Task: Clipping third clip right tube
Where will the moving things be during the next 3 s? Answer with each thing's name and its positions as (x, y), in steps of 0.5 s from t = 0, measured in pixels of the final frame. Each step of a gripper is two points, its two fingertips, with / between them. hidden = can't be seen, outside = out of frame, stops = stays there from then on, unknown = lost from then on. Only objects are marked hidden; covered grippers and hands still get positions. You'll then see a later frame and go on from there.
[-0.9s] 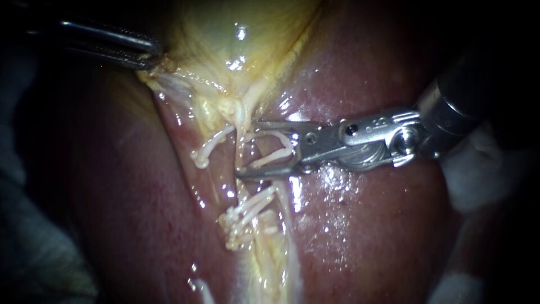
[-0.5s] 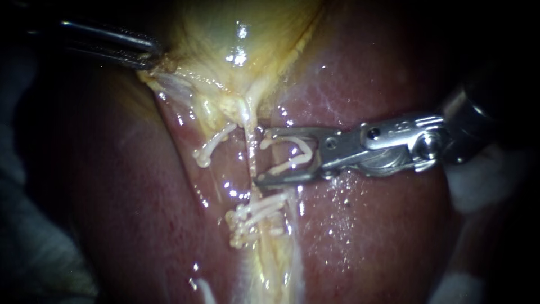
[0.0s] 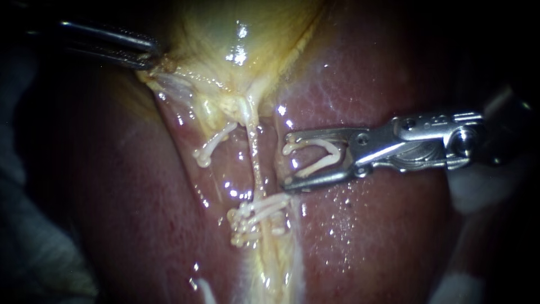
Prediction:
white surgical clip: (312, 158) (285, 160) (274, 158) (262, 155) (254, 153) (250, 151) (247, 149)
right gripper: (286, 137)/(281, 187) (260, 143)/(255, 185) (249, 142)/(245, 180) (237, 139)/(232, 176) (227, 140)/(223, 170) (221, 145)/(219, 162) (218, 149)/(216, 158)

